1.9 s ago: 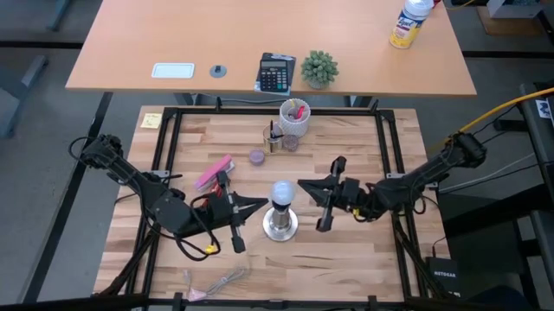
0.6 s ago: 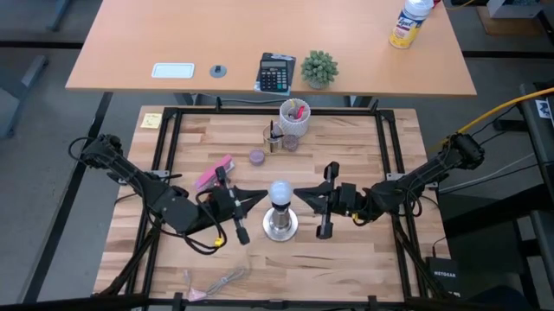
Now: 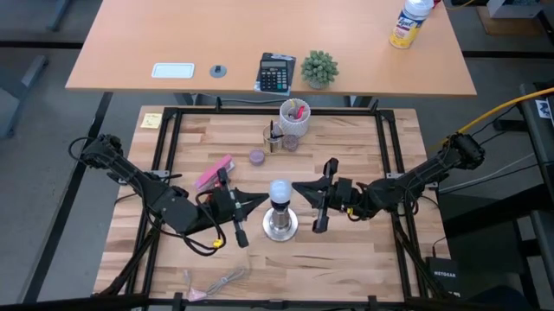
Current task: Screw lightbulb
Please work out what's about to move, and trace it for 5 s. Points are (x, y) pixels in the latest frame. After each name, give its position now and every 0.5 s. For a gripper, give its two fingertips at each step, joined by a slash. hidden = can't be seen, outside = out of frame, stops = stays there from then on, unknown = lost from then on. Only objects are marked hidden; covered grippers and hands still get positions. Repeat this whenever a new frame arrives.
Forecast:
robot's left gripper: (269, 195)/(269, 195) (269, 197)/(269, 197) (263, 197)/(264, 197) (261, 192)/(261, 192) (264, 179)/(264, 179) (265, 177)/(265, 177) (272, 181)/(272, 181) (270, 190)/(270, 190) (263, 187)/(263, 187) (270, 181)/(270, 181) (271, 191)/(271, 191)
robot's right gripper: (291, 184)/(292, 184) (290, 183)/(290, 183) (298, 180)/(298, 179) (298, 209)/(298, 205) (291, 219)/(291, 202) (287, 207)/(289, 191) (284, 202)/(286, 187) stops

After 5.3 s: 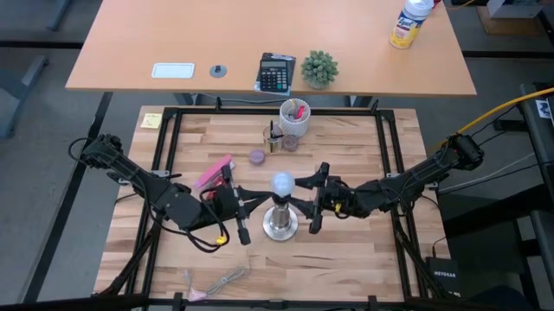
robot's left gripper: (271, 194)/(271, 194) (270, 185)/(270, 185) (270, 184)/(270, 184) (261, 177)/(261, 177) (262, 168)/(262, 168) (261, 158)/(261, 158) (258, 153)/(265, 163) (263, 159)/(271, 175) (253, 173)/(255, 191) (267, 178)/(269, 195) (274, 187)/(273, 206)
robot's right gripper: (284, 195)/(288, 180) (284, 199)/(287, 184) (284, 202)/(286, 186) (284, 202)/(286, 186) (284, 202)/(286, 186) (284, 202)/(286, 186) (284, 202)/(286, 186) (284, 203)/(286, 188) (284, 204)/(285, 188) (284, 208)/(285, 191) (284, 202)/(286, 186)

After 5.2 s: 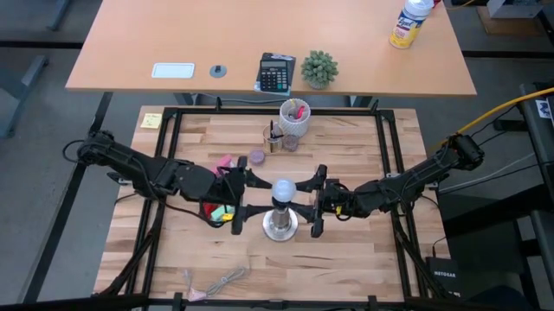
robot's left gripper: (275, 190)/(274, 209) (272, 200)/(270, 220) (263, 189)/(263, 210) (270, 173)/(271, 193) (274, 185)/(271, 205) (271, 196)/(267, 215) (270, 197)/(266, 217) (272, 177)/(272, 197) (275, 181)/(273, 200) (272, 191)/(269, 211) (271, 196)/(267, 215)

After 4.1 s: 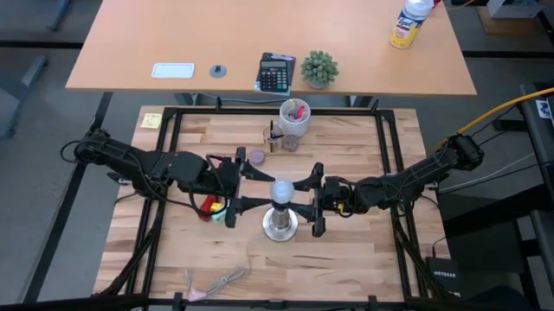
robot's left gripper: (274, 183)/(272, 203) (272, 193)/(268, 213) (271, 195)/(268, 215) (272, 194)/(268, 214) (272, 194)/(269, 214) (268, 191)/(264, 211) (253, 198)/(251, 216) (267, 193)/(270, 209) (246, 181)/(251, 198) (227, 183)/(236, 195) (237, 179)/(246, 187)

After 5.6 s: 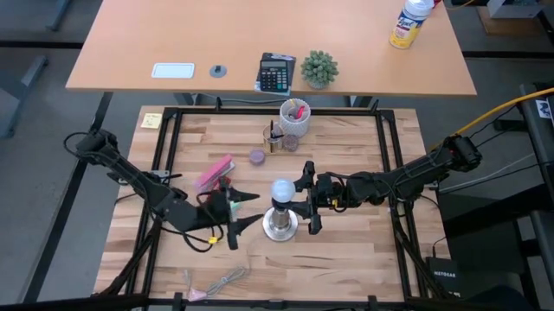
white lightbulb: (283, 191) (283, 190) (282, 191) (283, 195) (283, 198) (281, 197) (277, 200) (277, 200) (277, 199) (278, 196) (278, 194)
robot's left gripper: (260, 197)/(263, 214) (277, 198)/(279, 215) (284, 197)/(286, 214) (284, 200)/(285, 212) (283, 205)/(283, 218) (281, 206)/(280, 219) (281, 206)/(280, 219) (281, 206)/(280, 219) (281, 206)/(280, 219) (282, 202)/(282, 215) (282, 201)/(282, 213)

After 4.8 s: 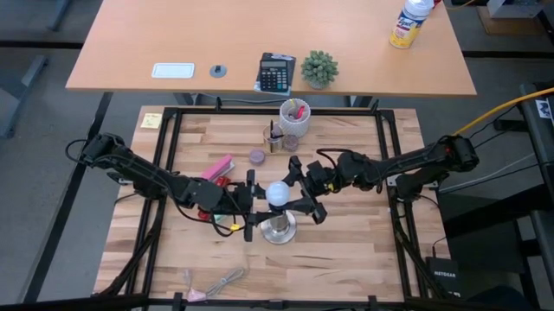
white lightbulb: (278, 194) (279, 194) (279, 195) (279, 195) (279, 194) (279, 195) (281, 198) (285, 205) (288, 208) (279, 193) (277, 189)
robot's left gripper: (282, 201)/(282, 214) (282, 200)/(282, 213) (282, 200)/(282, 212) (282, 200)/(282, 212) (282, 200)/(282, 212) (282, 203)/(282, 216) (278, 209)/(276, 222) (274, 221)/(270, 234) (270, 214)/(267, 226) (266, 206)/(266, 217) (266, 193)/(269, 204)
robot's right gripper: (277, 203)/(270, 187) (277, 205)/(270, 189) (279, 209)/(272, 195) (277, 206)/(270, 191) (275, 208)/(269, 195) (277, 211)/(271, 200) (278, 213)/(272, 203) (287, 224)/(279, 214) (285, 221)/(277, 211) (272, 201)/(268, 190) (270, 195)/(267, 183)

